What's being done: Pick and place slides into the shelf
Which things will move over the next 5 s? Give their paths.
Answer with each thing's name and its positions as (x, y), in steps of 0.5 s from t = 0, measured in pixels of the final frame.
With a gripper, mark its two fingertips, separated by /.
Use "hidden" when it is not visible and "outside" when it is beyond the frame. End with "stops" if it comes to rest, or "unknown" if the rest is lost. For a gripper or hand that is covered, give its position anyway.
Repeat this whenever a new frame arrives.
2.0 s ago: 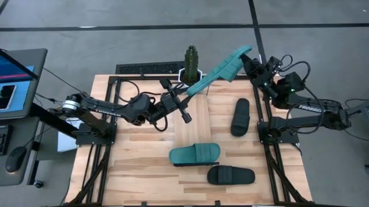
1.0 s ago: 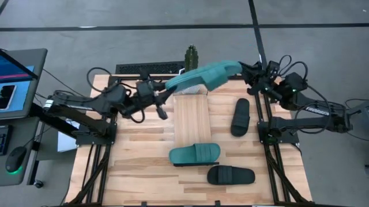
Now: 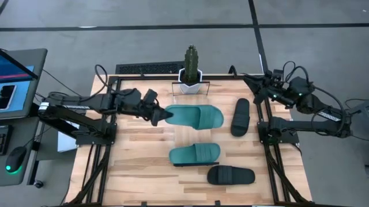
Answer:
teal slide sandal: (195, 117) (195, 116) (189, 118) (186, 124) (189, 129) (193, 133) (194, 133) (194, 135) stops
robot's left gripper: (173, 114)/(173, 115) (175, 118)/(175, 118) (169, 122)/(169, 122) (167, 129)/(167, 129) (170, 131)/(170, 131) (176, 136)/(177, 136) (176, 135)/(177, 135) (176, 136)/(176, 136) (174, 138)/(176, 138) (173, 140)/(175, 140) (171, 140)/(174, 140)

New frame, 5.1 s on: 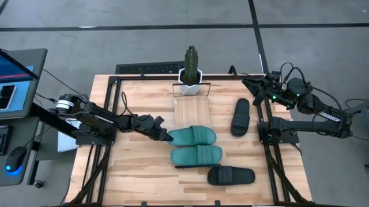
robot's left gripper: (171, 139)/(174, 140) (171, 140)/(173, 140) (169, 140)/(172, 141) (169, 139)/(171, 140) (169, 138)/(173, 139) (166, 140)/(170, 142) (166, 139)/(170, 140) (163, 138)/(166, 139) (159, 134)/(162, 135) (159, 135)/(159, 136) (158, 130)/(158, 130)

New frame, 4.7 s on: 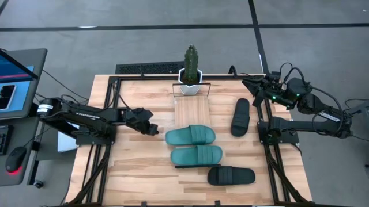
robot's left gripper: (159, 133)/(159, 133) (159, 128)/(159, 128) (164, 129)/(164, 129) (168, 130)/(168, 130) (168, 132)/(168, 132) (169, 133)/(169, 133) (170, 133)/(170, 133) (161, 126)/(161, 126) (158, 124)/(158, 124) (153, 124)/(153, 124) (153, 125)/(153, 125)
robot's right gripper: (243, 81)/(243, 80) (243, 80)/(243, 80) (243, 80)/(243, 80) (243, 80)/(243, 80) (243, 80)/(243, 80) (243, 80)/(243, 80) (240, 85)/(240, 85) (228, 105)/(228, 105) (219, 115)/(219, 115) (215, 121)/(215, 121) (212, 127)/(212, 127)

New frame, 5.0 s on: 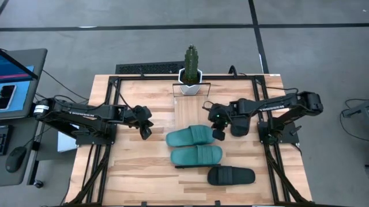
robot's left gripper: (153, 125)/(153, 125) (153, 125)/(153, 125) (156, 121)/(156, 121) (165, 128)/(165, 128) (165, 130)/(165, 130) (164, 128)/(164, 128) (166, 126)/(166, 126) (168, 127)/(168, 127) (169, 129)/(169, 129) (170, 132)/(170, 132) (170, 133)/(170, 133)
robot's right gripper: (212, 127)/(212, 127) (214, 133)/(214, 133) (209, 119)/(209, 119) (211, 111)/(211, 111) (211, 111)/(211, 111) (211, 111)/(211, 111) (211, 112)/(211, 112) (213, 109)/(213, 109) stops

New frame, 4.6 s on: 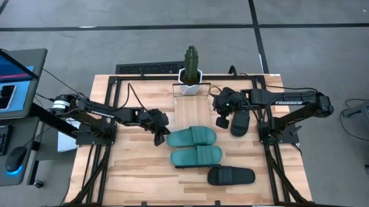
robot's left gripper: (170, 133)/(170, 133) (170, 133)/(170, 133) (170, 134)/(170, 134) (162, 121)/(162, 121) (151, 104)/(151, 104) (142, 97)/(142, 97) stops
robot's right gripper: (214, 109)/(214, 109) (215, 110)/(215, 110) (215, 110)/(215, 110) (233, 99)/(233, 99) (244, 105)/(244, 105) (253, 114)/(253, 114) (253, 119)/(253, 119) (251, 126)/(251, 126) (239, 129)/(239, 129) (230, 118)/(230, 118) (231, 104)/(231, 104)

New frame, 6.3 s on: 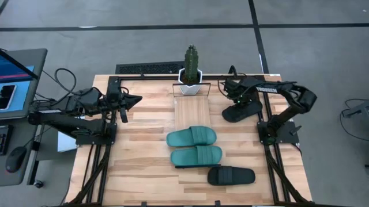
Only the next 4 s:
black slide sandal: (242, 111) (244, 108) (242, 107) (231, 105) (215, 102) (203, 104) (193, 106) (193, 111) (193, 114)
robot's right gripper: (235, 114)/(241, 109) (239, 111)/(239, 110) (240, 108)/(240, 108) (230, 105)/(230, 105) (212, 103)/(212, 103) (194, 105)/(194, 105) (191, 107)/(191, 107) (190, 113)/(190, 113) (189, 115)/(189, 115)

